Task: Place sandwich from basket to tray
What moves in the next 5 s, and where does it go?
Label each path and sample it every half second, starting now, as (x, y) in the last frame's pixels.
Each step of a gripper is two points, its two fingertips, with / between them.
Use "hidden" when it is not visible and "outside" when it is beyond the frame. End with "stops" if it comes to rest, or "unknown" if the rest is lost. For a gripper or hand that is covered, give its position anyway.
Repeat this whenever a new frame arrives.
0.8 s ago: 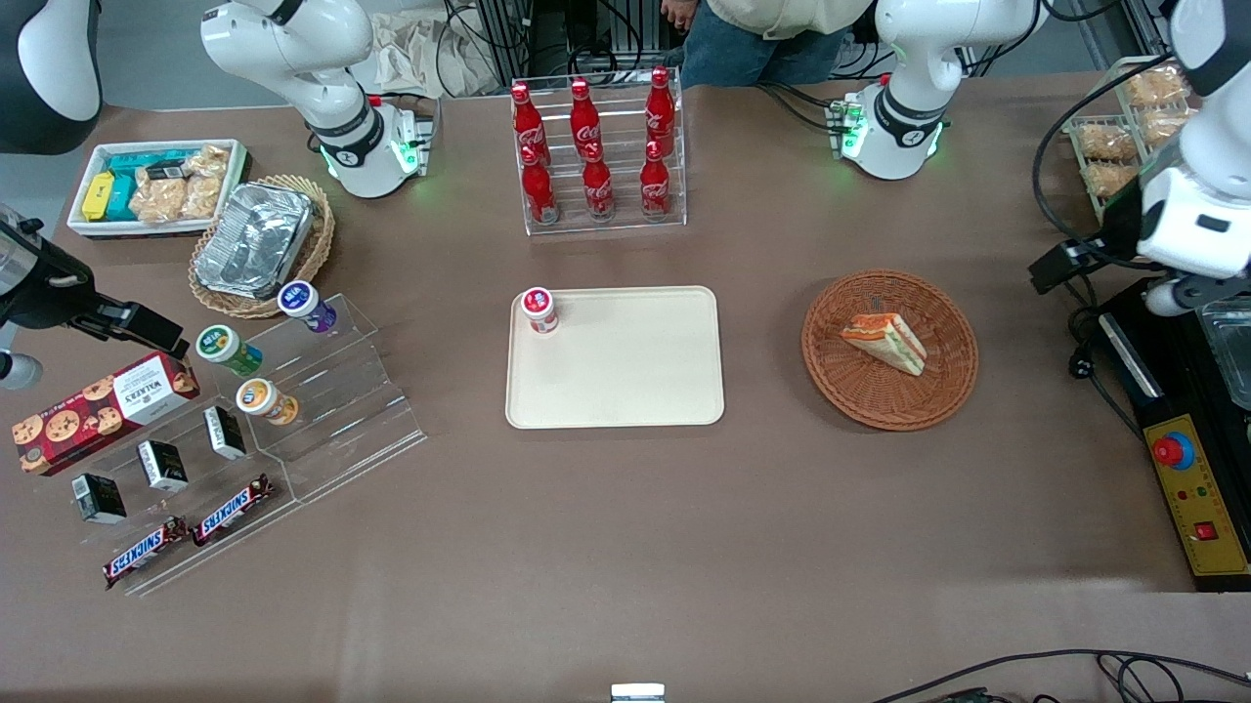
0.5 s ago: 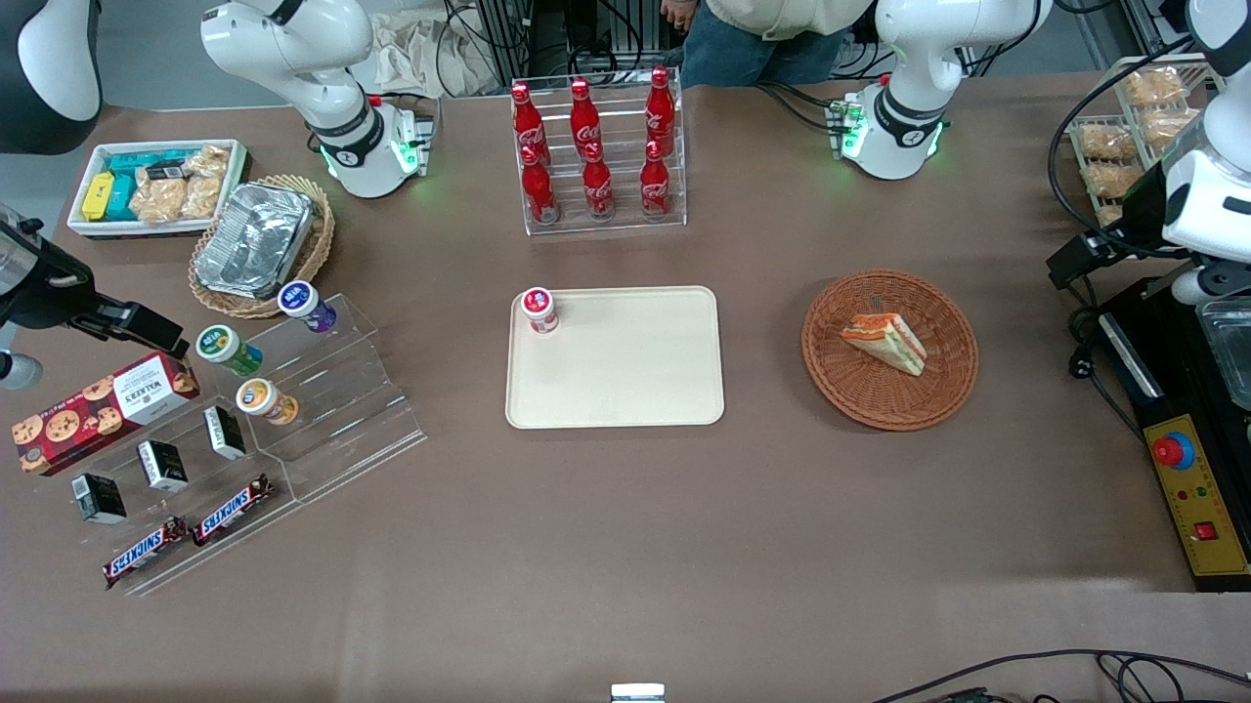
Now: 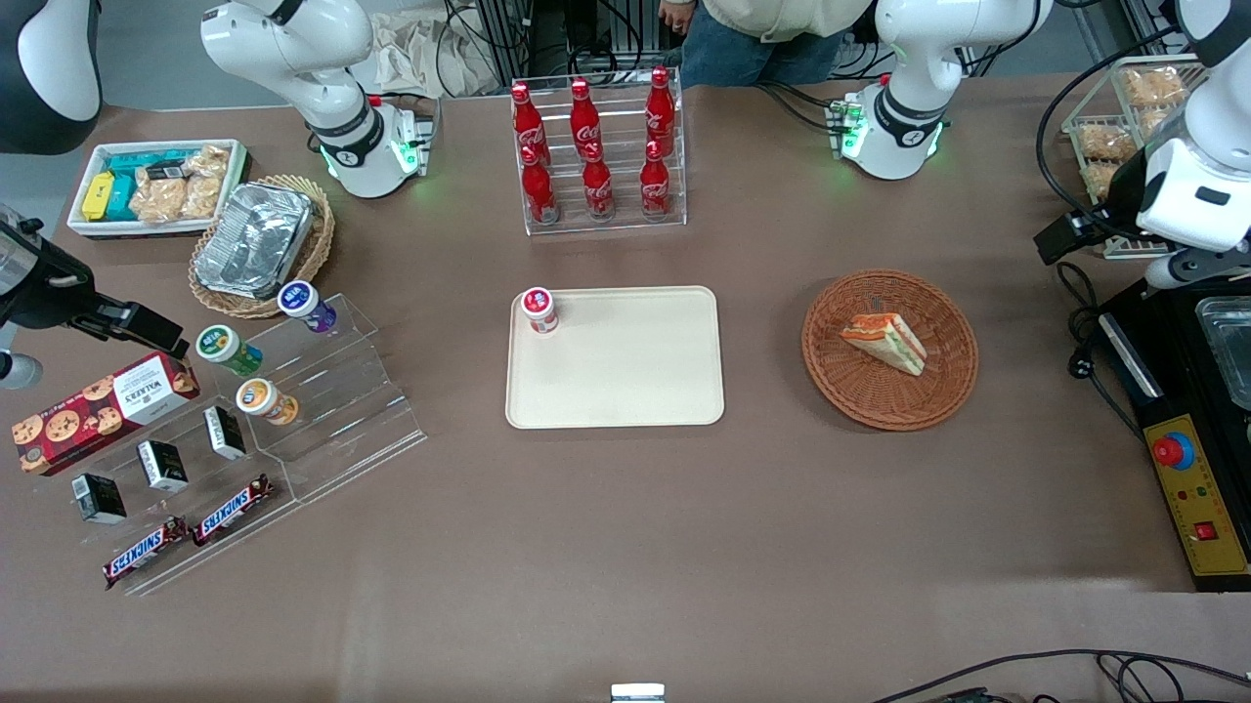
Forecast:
gripper: (1047, 259)/(1121, 233) (1004, 259)/(1071, 239) (960, 276)/(1018, 259) (945, 297)/(997, 278) (936, 317)/(980, 290) (920, 339)/(955, 306) (911, 344)/(940, 305) (898, 353)/(921, 313) (888, 355)/(909, 315) (884, 350)/(899, 319) (897, 335)/(904, 322)

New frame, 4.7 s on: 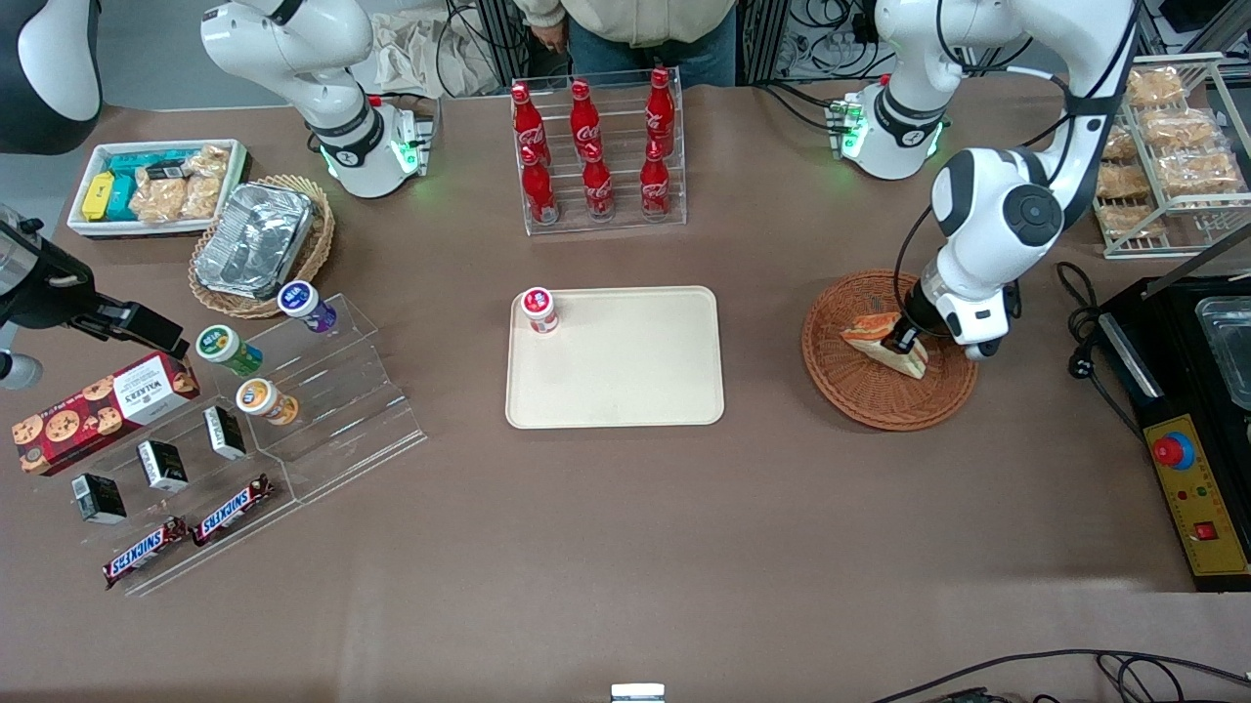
wrapped triangular sandwich: (885, 342) (911, 314) (929, 287) (870, 274) (775, 286) (723, 335) (707, 351) (691, 367) (686, 365) (684, 359) (682, 355)
gripper: (889, 346)/(897, 328) (915, 327)/(921, 316) (942, 281)/(948, 273) (866, 255)/(876, 251) (760, 256)/(769, 254) (706, 306)/(714, 306) (675, 322)/(682, 322) (677, 338)/(688, 338) (697, 355)/(748, 355) (864, 356)/(932, 357) (1023, 339)/(1101, 332)

